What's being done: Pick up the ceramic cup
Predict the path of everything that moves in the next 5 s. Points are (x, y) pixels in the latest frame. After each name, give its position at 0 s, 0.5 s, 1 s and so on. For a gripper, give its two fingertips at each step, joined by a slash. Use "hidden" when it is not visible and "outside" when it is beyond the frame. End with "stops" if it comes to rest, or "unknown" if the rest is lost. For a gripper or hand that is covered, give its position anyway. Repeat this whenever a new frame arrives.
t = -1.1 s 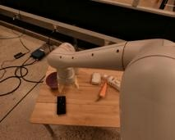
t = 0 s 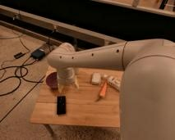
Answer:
robot's right gripper: (61, 92)/(78, 90) (61, 92)/(78, 90) (61, 92)/(78, 90) (66, 85)/(82, 82) (69, 76)/(83, 74) (71, 71)/(84, 69) (72, 67)/(85, 66) (74, 64)/(87, 64) (76, 64)/(88, 64) (79, 67)/(86, 66) (81, 66)/(82, 66)

